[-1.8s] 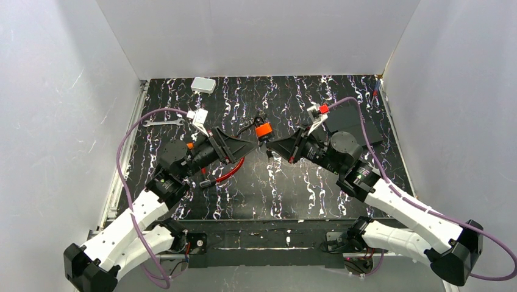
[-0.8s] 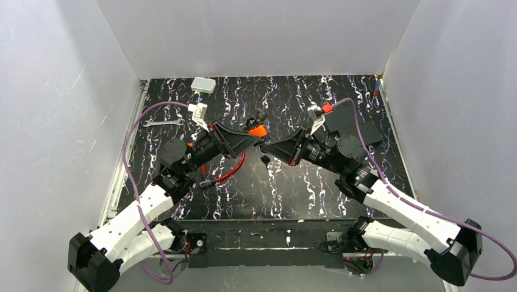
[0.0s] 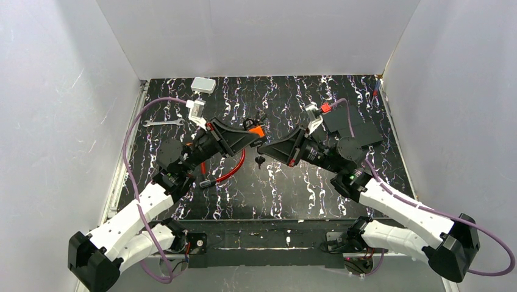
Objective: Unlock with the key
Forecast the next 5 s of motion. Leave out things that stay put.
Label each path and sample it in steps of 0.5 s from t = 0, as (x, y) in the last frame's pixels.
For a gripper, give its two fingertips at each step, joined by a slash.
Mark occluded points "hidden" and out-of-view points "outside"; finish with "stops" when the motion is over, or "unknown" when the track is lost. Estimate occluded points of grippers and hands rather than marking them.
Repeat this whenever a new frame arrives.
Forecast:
orange and black padlock: (255, 131) (252, 131) (248, 131) (247, 132) (246, 132) (249, 134) (253, 136) (257, 139) (258, 140) (258, 141) (258, 146)
black-headed keys on a ring: (260, 157) (259, 157) (256, 159) (255, 161) (255, 161) (257, 162) (260, 164) (263, 165) (264, 165) (264, 166) (266, 169)
left gripper: (258, 135)/(258, 138) (255, 135)/(254, 139) (252, 138)/(251, 141) (251, 139)/(250, 143) (251, 140)/(250, 143) (254, 140)/(253, 144) (258, 142)/(257, 145) (262, 143)/(260, 147) (263, 144)/(262, 148) (263, 145)/(262, 149) (259, 148)/(257, 157)
right gripper: (258, 148)/(258, 151) (255, 148)/(255, 152) (253, 150)/(253, 153) (251, 151)/(251, 155) (251, 152)/(251, 155) (253, 151)/(253, 156) (257, 151)/(255, 159) (260, 150)/(257, 161) (260, 150)/(256, 159) (258, 151)/(254, 156) (259, 155)/(256, 160)

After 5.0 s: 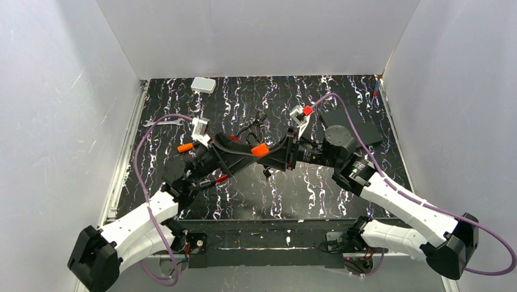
orange and black padlock: (258, 147) (268, 160) (269, 163) (270, 166) (271, 169) (273, 171) (270, 172) (267, 167) (268, 152) (269, 144) (269, 142)
black-headed keys on a ring: (267, 170) (277, 182) (281, 182) (284, 182) (286, 182) (288, 187) (281, 187) (274, 180) (275, 163) (275, 156) (275, 155)
left gripper: (258, 148)/(256, 159) (254, 151)/(254, 157) (258, 154)/(256, 160) (262, 157)/(259, 163) (260, 159)/(257, 166) (234, 161)/(238, 167) (216, 162)/(219, 178) (207, 162)/(207, 187) stops
right gripper: (259, 156)/(257, 161) (269, 167)/(267, 173) (272, 169)/(270, 175) (274, 170)/(273, 176) (276, 171)/(275, 178) (277, 174)/(275, 180) (273, 173)/(270, 180) (268, 167)/(266, 174) (270, 151)/(269, 158) (271, 141)/(272, 147) (272, 133)/(278, 139)

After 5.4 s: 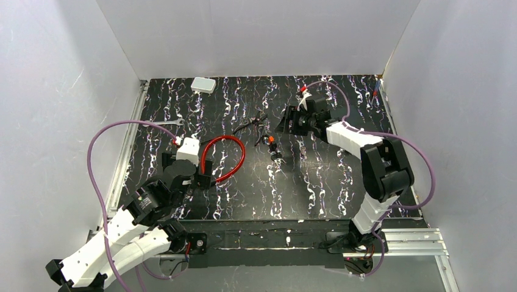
black-headed keys on a ring: (275, 155) (275, 155) (277, 152) (283, 148) stops
right gripper: (275, 129)/(282, 132) (258, 143)/(267, 147) (266, 139)/(273, 145) (274, 135)/(281, 139) (276, 132)/(284, 135) (292, 140)/(297, 143) (301, 147)/(305, 150) stops

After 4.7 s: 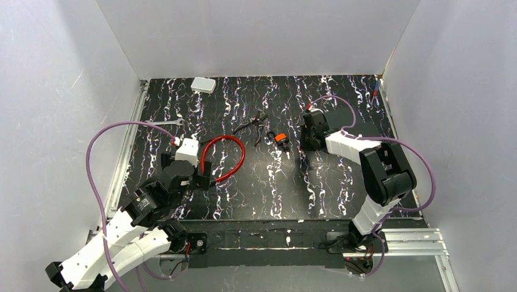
small silver keys: (303, 153) hidden hidden hidden (298, 151) hidden hidden hidden hidden hidden (275, 152)
left gripper: (208, 162)/(206, 188) (208, 162)/(206, 188) (208, 162)/(206, 188) (208, 162)/(206, 188) (209, 163)/(206, 188) (209, 163)/(207, 189) (209, 163)/(207, 189) (209, 163)/(207, 189) (213, 168)/(211, 193) (235, 166)/(242, 182) (257, 157)/(269, 172)
right gripper: (301, 148)/(305, 150) (299, 150)/(303, 153) (299, 151)/(303, 154) (299, 151)/(303, 154) (299, 149)/(301, 151) (294, 152)/(299, 154) (291, 152)/(297, 154) (292, 148)/(296, 151) (292, 147)/(294, 150) (287, 144)/(288, 146) (279, 147)/(280, 149)

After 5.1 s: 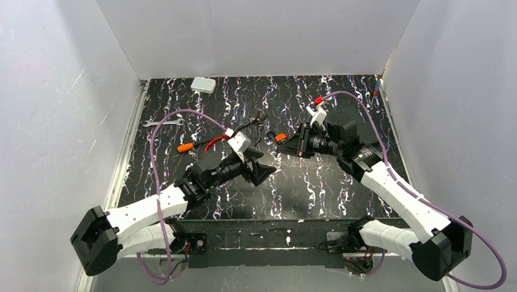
small silver keys: (275, 152) (271, 156) hidden hidden hidden hidden (272, 163) (272, 163) (272, 163) hidden hidden
left gripper: (263, 154)/(275, 169) (272, 150)/(279, 162) (275, 154)/(277, 159) (275, 156)/(276, 159) (275, 158)/(276, 162) (275, 161)/(276, 166) (274, 164)/(276, 171) (273, 163)/(276, 171) (273, 158)/(276, 168) (275, 158)/(278, 163) (275, 158)/(277, 162)
right gripper: (276, 148)/(277, 151) (273, 153)/(274, 155) stops

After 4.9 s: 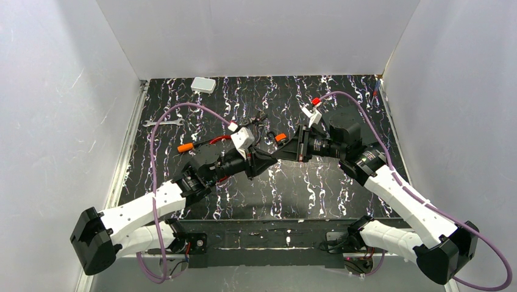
left gripper: (275, 157)/(278, 161) (270, 160)/(271, 163) (265, 161)/(266, 163) (268, 164)/(269, 166) (270, 165)/(270, 167) (269, 165)/(270, 167) (269, 165)/(270, 167) (270, 165)/(271, 167) (271, 164)/(271, 166) (262, 160)/(267, 171) (265, 166)/(269, 176)
right gripper: (272, 154)/(273, 156) (271, 157)/(272, 160) (272, 160)/(273, 162) (271, 156)/(272, 159) (269, 159)/(270, 161) (271, 159)/(271, 162) (271, 159)/(271, 161) (270, 160)/(271, 162) (270, 159)/(271, 161) (272, 165)/(273, 167) (273, 167)/(274, 169)

